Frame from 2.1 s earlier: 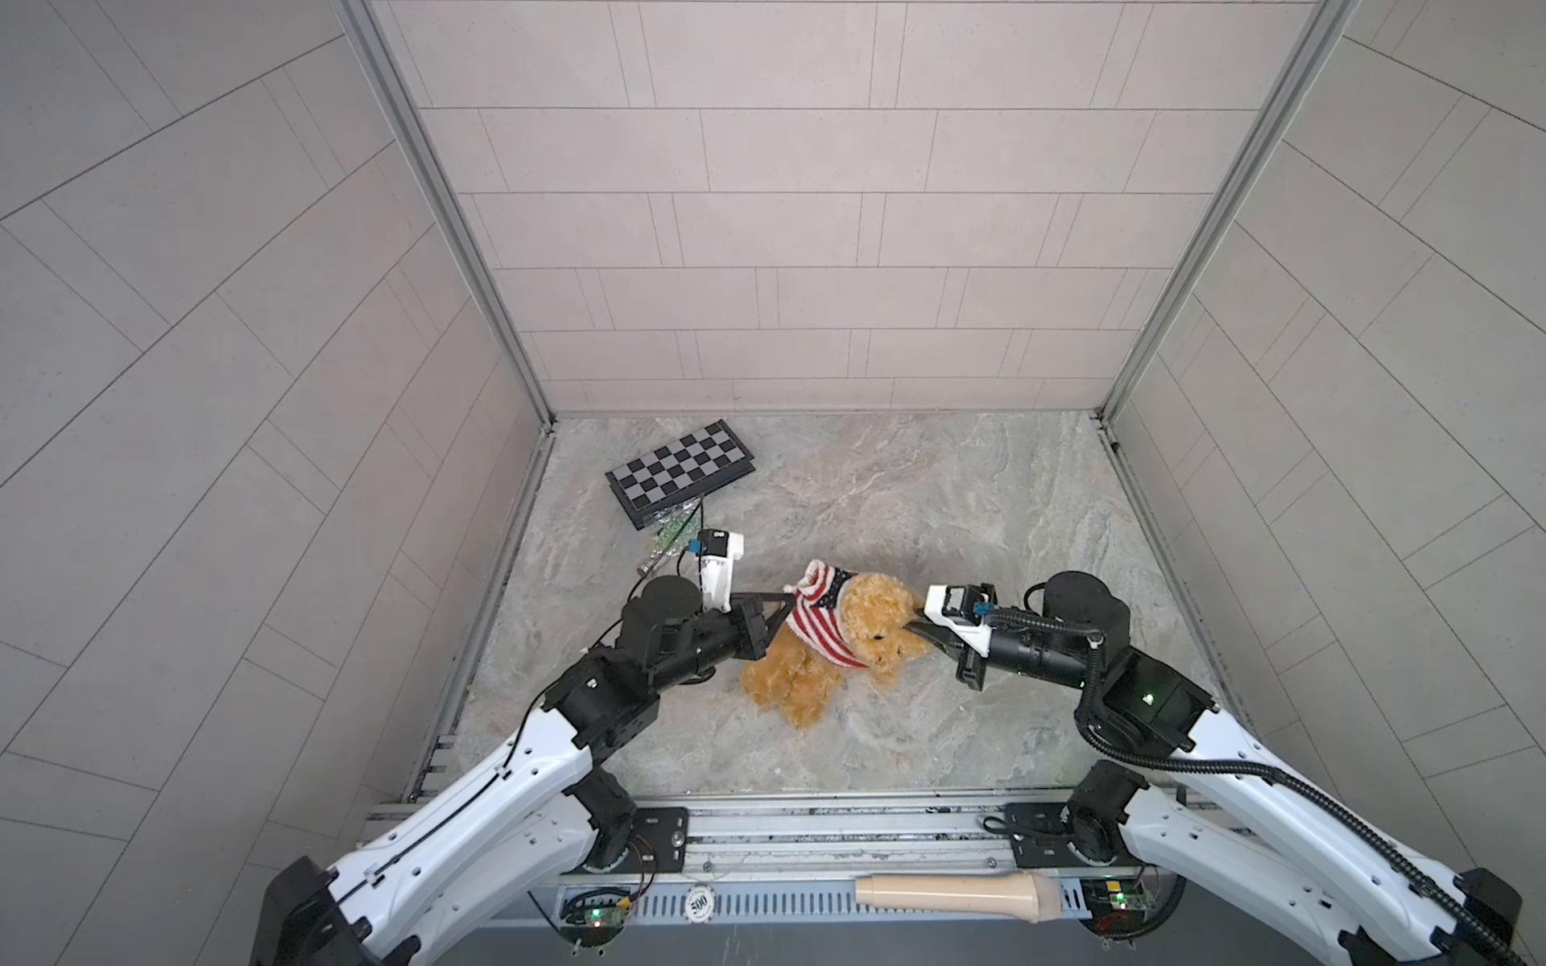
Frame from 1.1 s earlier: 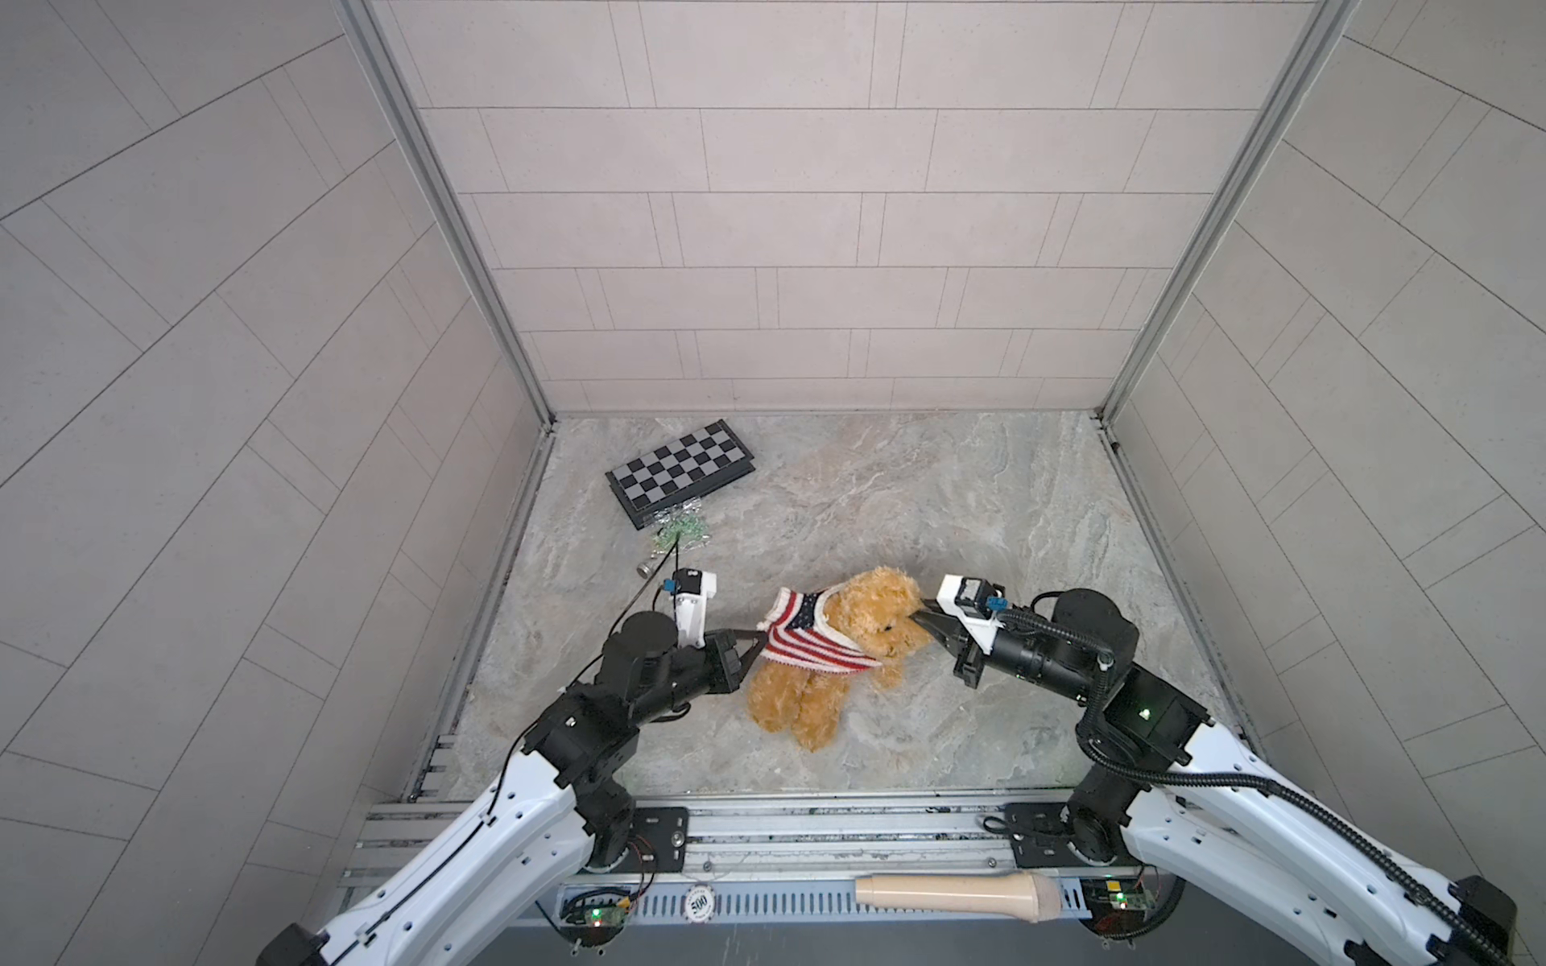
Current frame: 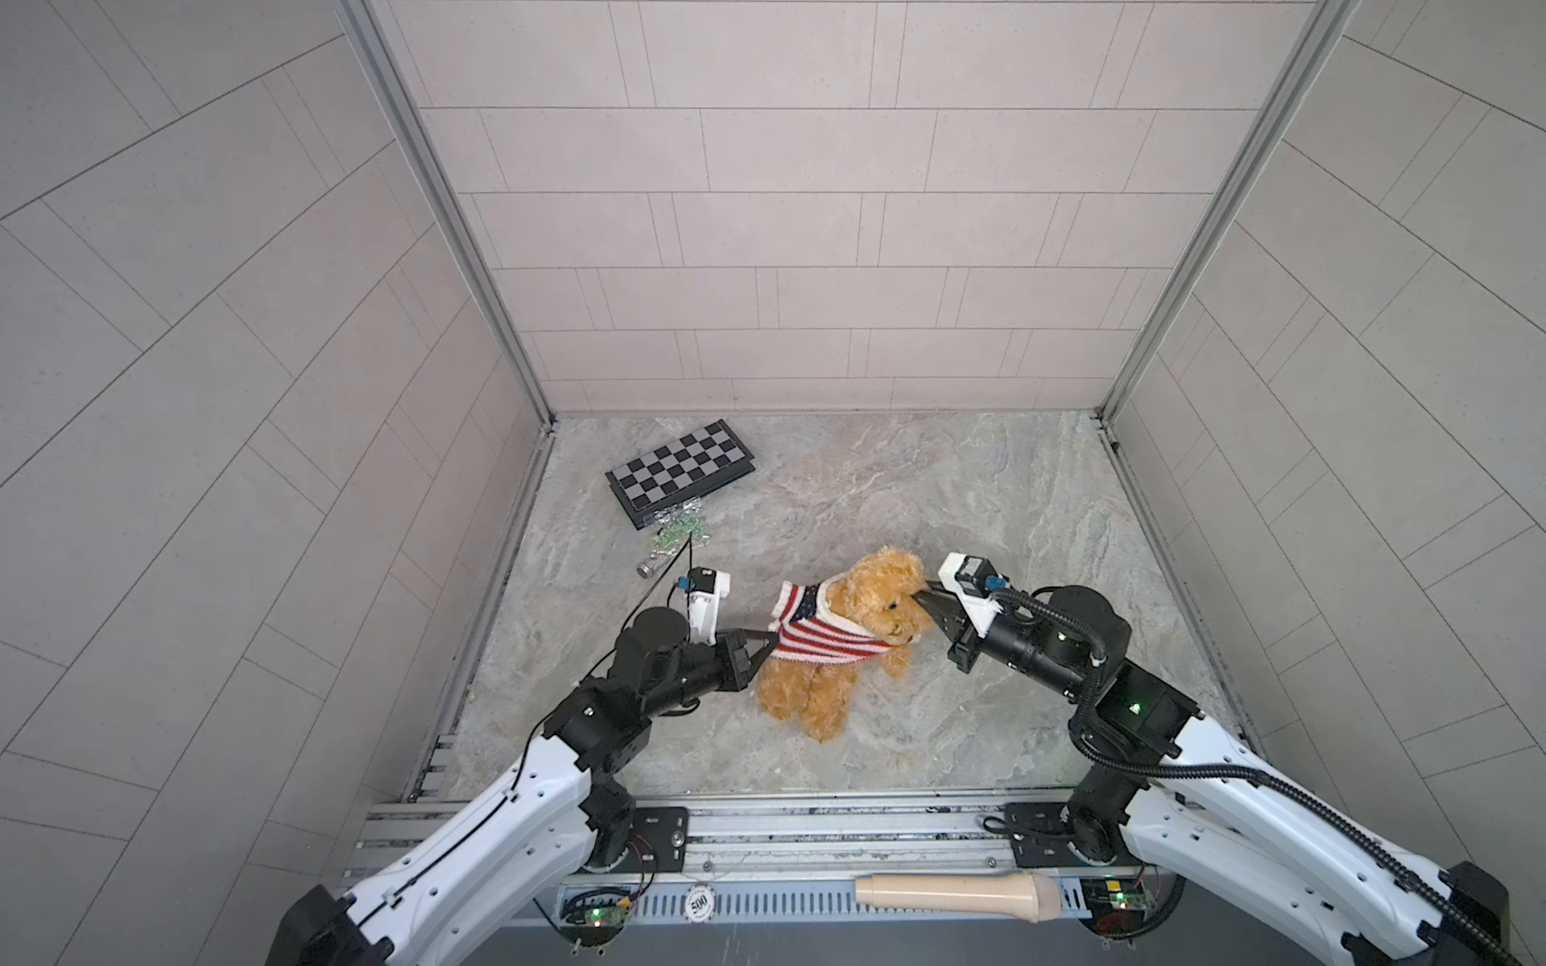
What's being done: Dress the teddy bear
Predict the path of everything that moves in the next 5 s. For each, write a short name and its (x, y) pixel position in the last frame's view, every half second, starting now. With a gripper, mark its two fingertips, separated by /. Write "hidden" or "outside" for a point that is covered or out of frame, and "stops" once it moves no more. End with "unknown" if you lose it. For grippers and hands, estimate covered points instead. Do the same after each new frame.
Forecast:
brown teddy bear: (846, 638) (846, 623) (835, 644) (826, 656) (819, 653) (819, 652) (841, 642) (886, 637) (898, 643) (888, 656) (880, 660)
striped flag sweater: (821, 630) (824, 618) (819, 639) (814, 653) (807, 649) (799, 657) (829, 642) (894, 630) (908, 636) (887, 654) (873, 660)
left gripper: (780, 633)/(780, 638) (800, 623)/(800, 630) (803, 609)/(813, 625) (835, 602)/(851, 618) (853, 598)/(861, 611) (823, 592)/(830, 604) (808, 590)/(823, 608) (799, 588)/(825, 615) (813, 595)/(837, 620) (843, 608)/(855, 622) (841, 611)/(848, 621)
right gripper: (918, 592)/(913, 597) (908, 584)/(903, 592) (901, 607)/(895, 614) (896, 619)/(887, 625) (889, 620)/(880, 625) (901, 600)/(889, 627) (910, 599)/(899, 622) (912, 596)/(904, 609) (906, 598)/(899, 607) (894, 604)/(887, 611) (897, 602)/(886, 613)

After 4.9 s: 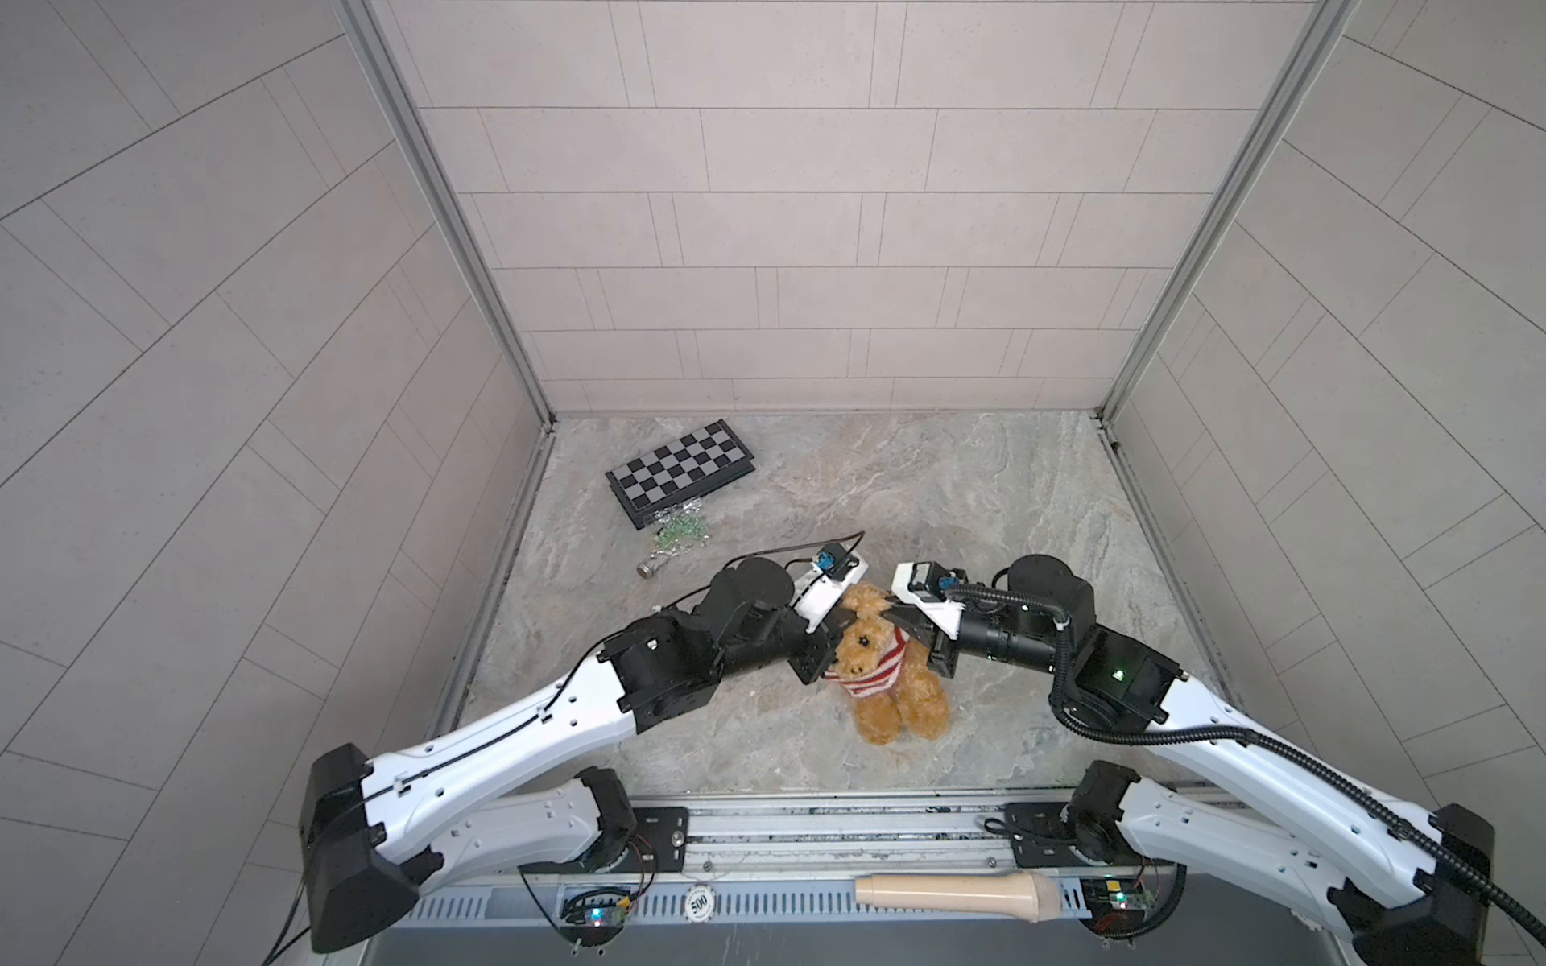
brown teddy bear: (884, 662) (862, 654) (858, 647) (855, 640) (850, 636) (844, 631) (850, 638) (846, 652) (836, 650) stops
striped flag sweater: (877, 664) (855, 645) (853, 635) (855, 625) (852, 622) (848, 619) (860, 618) (865, 633) (860, 635) stops
left gripper: (848, 611)/(855, 621) (812, 611)/(819, 621) (802, 611)/(807, 618) (804, 609)/(809, 616) (801, 607)/(807, 616) (798, 606)/(805, 616) (785, 613)/(792, 621) (771, 630)/(775, 635) (754, 623)/(761, 628) (763, 627)/(771, 632) (774, 636)/(782, 641)
right gripper: (886, 606)/(879, 613) (937, 584)/(916, 611) (906, 633)/(889, 652) (879, 628)/(870, 638) (873, 625)/(865, 634) (866, 621)/(861, 631) (889, 599)/(884, 604) (920, 609)/(916, 613) (925, 621)/(920, 625) (895, 629)/(888, 638) (897, 607)/(882, 627)

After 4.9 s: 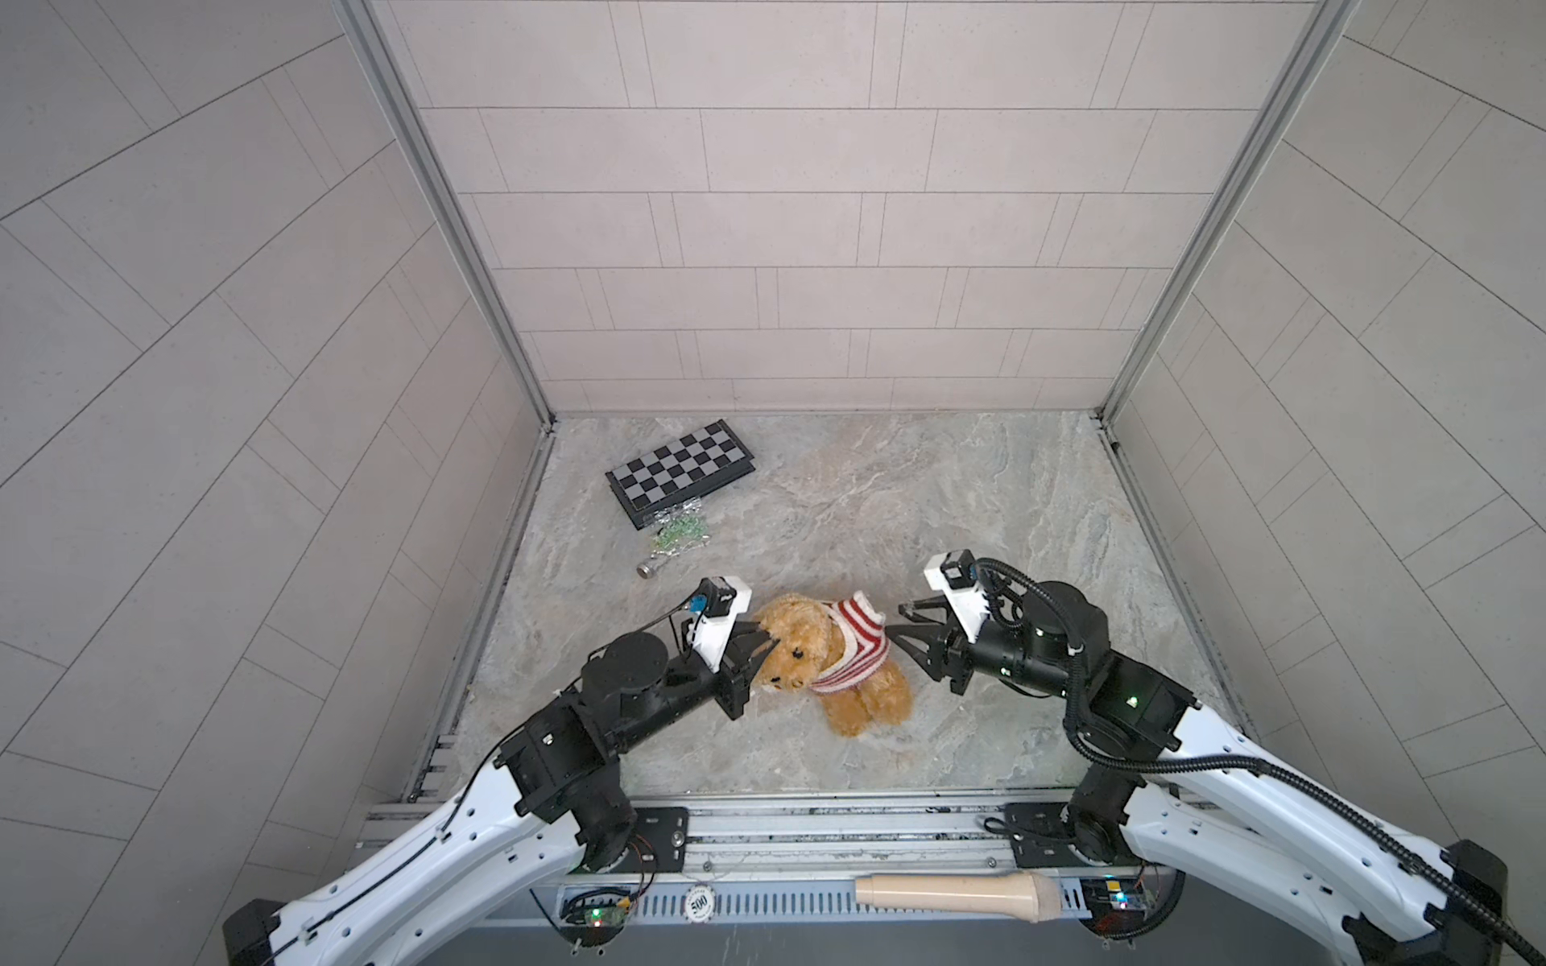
brown teddy bear: (831, 659) (841, 669) (841, 669) (836, 667) (827, 685) (823, 682) (809, 659) (785, 635) (797, 630) stops
striped flag sweater: (855, 645) (862, 654) (862, 654) (858, 654) (837, 686) (827, 683) (809, 657) (788, 633) (797, 625) (804, 625) (814, 625)
left gripper: (773, 635)/(780, 640) (780, 640)/(788, 647) (780, 640)/(788, 647) (776, 633)/(781, 638) (755, 626)/(762, 631) (759, 625)/(764, 632) (748, 622)/(751, 633) (730, 630)/(732, 645) (739, 630)/(742, 645) stops
right gripper: (899, 606)/(884, 628) (889, 609)/(872, 625) (887, 615)/(874, 630) (889, 625)/(881, 630) (893, 671)/(886, 675) (874, 667)/(866, 674) (881, 642)/(865, 662) (860, 650)/(838, 681) (831, 654)/(816, 669) (836, 635)/(826, 647) (850, 630)/(843, 640)

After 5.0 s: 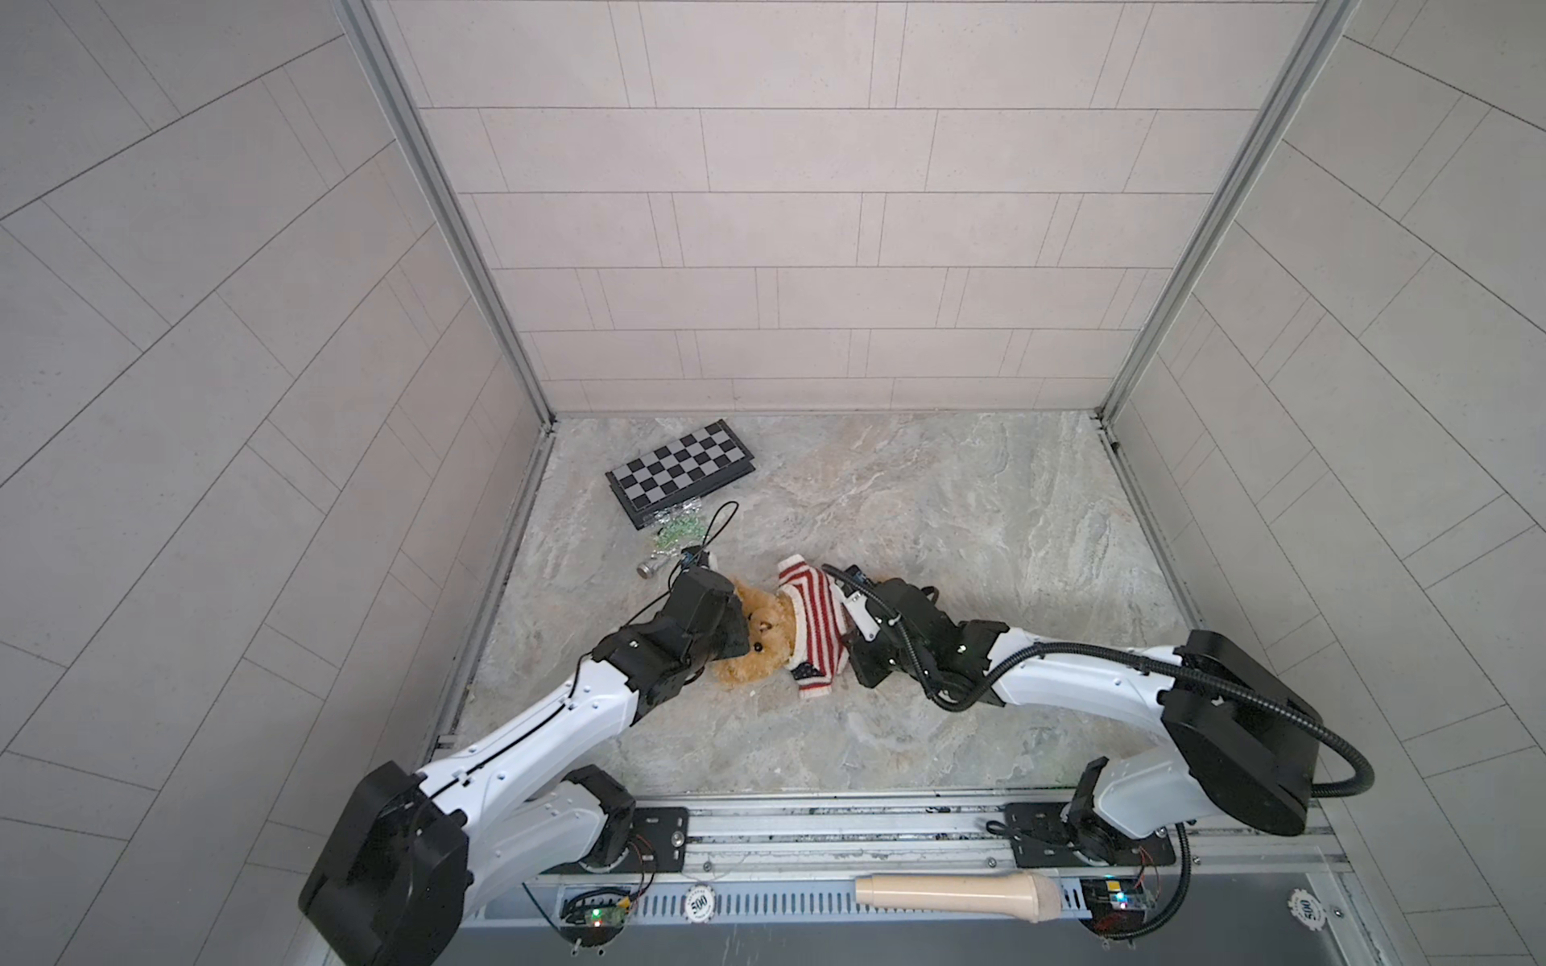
brown teddy bear: (809, 633) (826, 635) (846, 640) (855, 634) (864, 628) (871, 608) (878, 586) stops
striped flag sweater: (814, 625) (836, 630) (853, 642) (862, 635) (871, 628) (876, 612) (879, 596) stops
left gripper: (749, 630)/(751, 645) (756, 621)/(758, 638) (785, 606)/(788, 623) (802, 592)/(805, 608) (819, 578)/(822, 593) (807, 590)/(810, 601) (792, 623)/(794, 630) (826, 638)/(826, 646) (837, 629)/(837, 636) (843, 616)/(843, 625) (850, 612)/(852, 624)
right gripper: (850, 630)/(843, 640) (877, 640)/(867, 650) (870, 657)/(860, 669) (882, 653)/(873, 664) (894, 649)/(886, 659) (895, 635)/(886, 643) (889, 620)/(879, 628) stops

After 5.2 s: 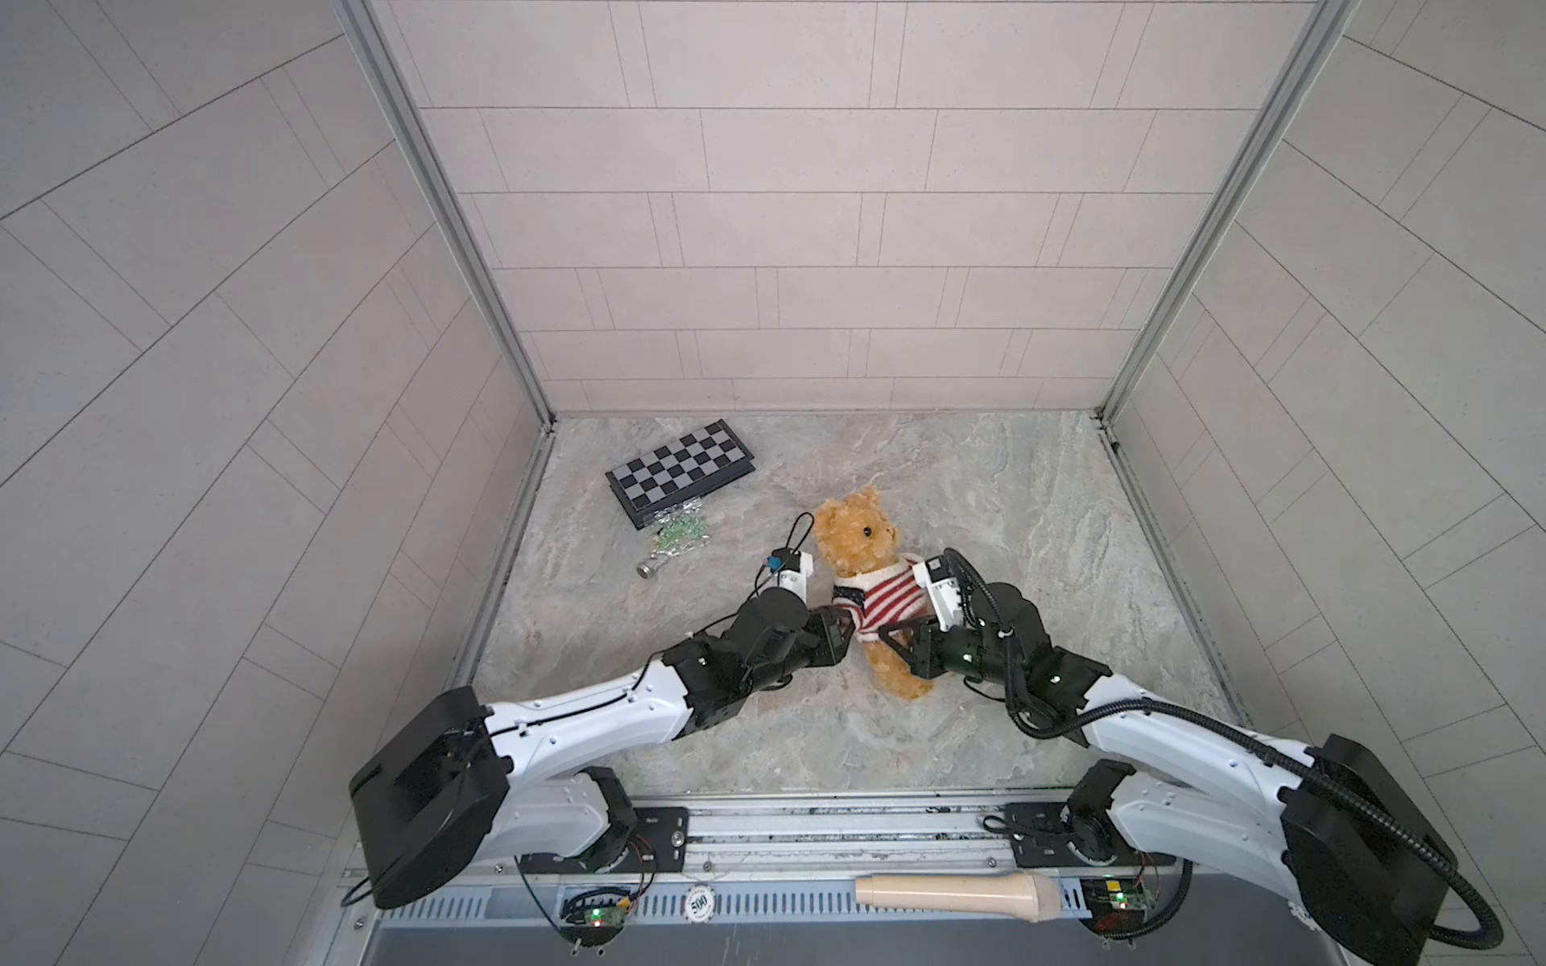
brown teddy bear: (879, 589) (884, 604) (891, 613) (888, 613) (895, 620) (891, 619) (888, 621) (882, 617) stops
striped flag sweater: (882, 599) (886, 609) (891, 618) (890, 618) (895, 628) (892, 632) (888, 633) (878, 630) stops
left gripper: (853, 611)/(855, 623) (858, 611)/(860, 623) (862, 616)/(865, 628) (860, 620)/(863, 632) (872, 640)/(873, 650) (870, 656)/(870, 665) (864, 663)/(864, 671) (854, 654)/(854, 663) (850, 653)/(850, 662) stops
right gripper: (886, 623)/(877, 630) (886, 635)/(877, 642) (889, 642)/(879, 652) (894, 651)/(885, 660) (899, 653)/(889, 662) (912, 645)/(902, 654) (907, 647)/(897, 656) (894, 650)/(884, 659) (895, 650)/(886, 659) (904, 649)/(897, 658) (891, 642)/(883, 649)

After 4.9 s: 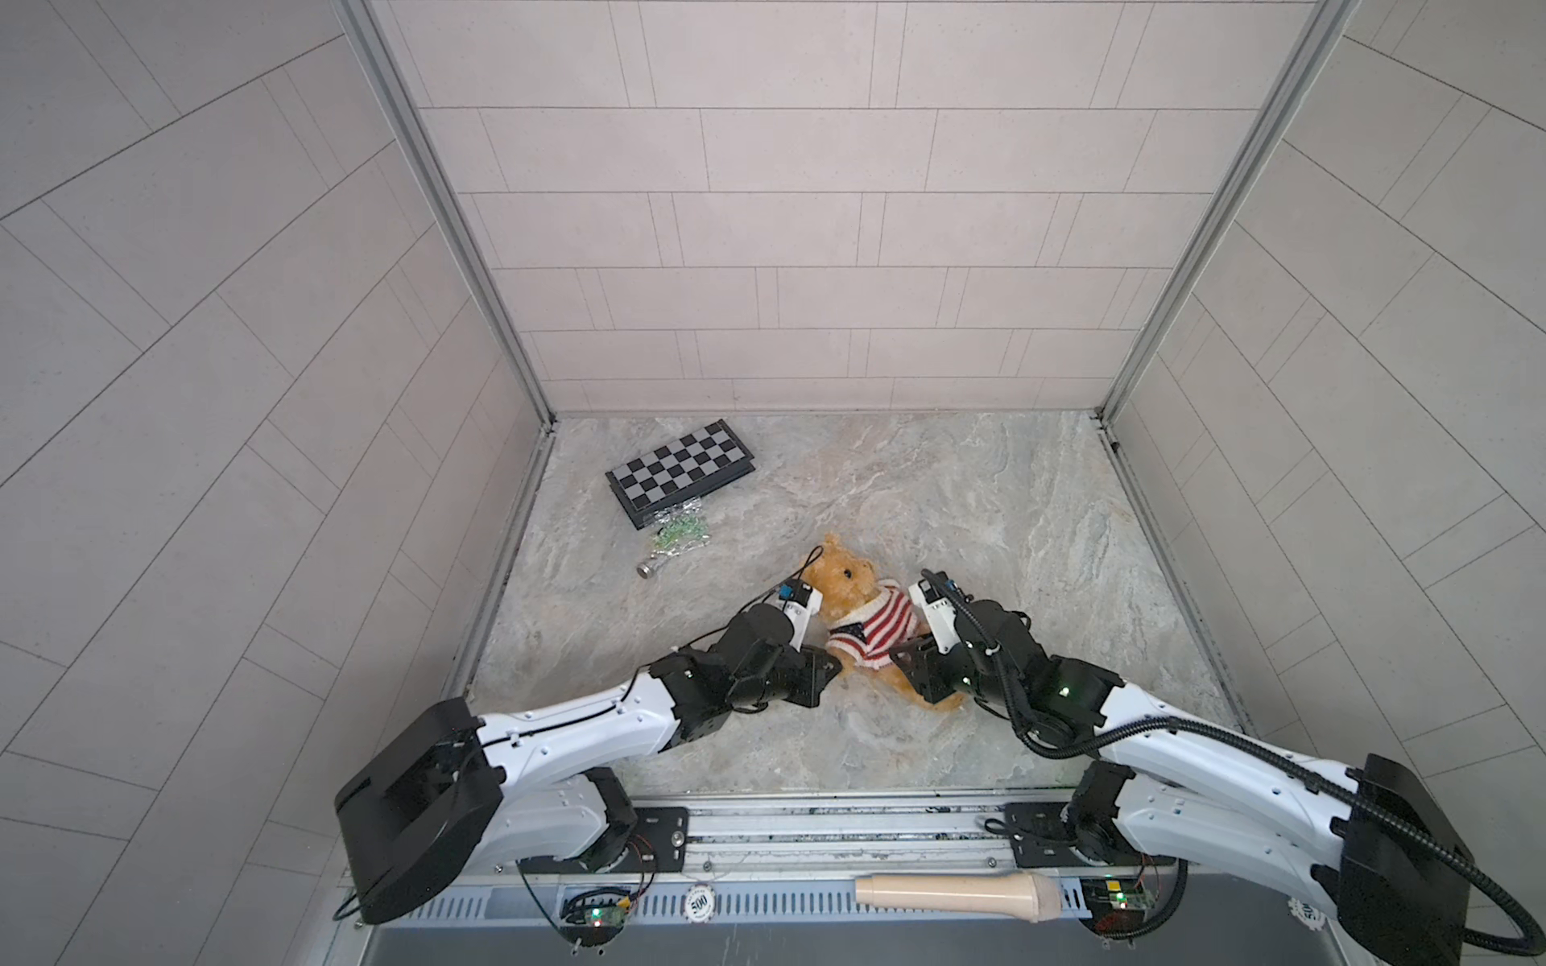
brown teddy bear: (874, 623) (863, 621) (858, 621) (858, 624) (855, 627) (850, 630) (844, 632) (830, 631) (835, 635) (824, 640) (819, 642)
striped flag sweater: (874, 628) (860, 626) (849, 628) (845, 628) (843, 630) (841, 635) (832, 635) (825, 635) (830, 639) (824, 640) (812, 645)
left gripper: (841, 657)/(841, 667) (835, 657)/(835, 667) (829, 658)/(829, 668) (820, 667)/(820, 675) (817, 670)/(817, 678) (826, 659)/(826, 667) (820, 661)/(820, 669) (806, 664)/(806, 671) (813, 664)/(813, 671) (814, 669)/(814, 676) (790, 681)/(790, 688)
right gripper: (896, 645)/(889, 652) (871, 631)/(861, 639) (856, 625)/(846, 635) (858, 622)/(849, 632) (861, 620)/(851, 629) (860, 625)/(850, 635) (854, 628)/(844, 637) (848, 624)/(839, 633) (856, 625)/(847, 635) (860, 633)/(850, 642) (846, 604)/(836, 613)

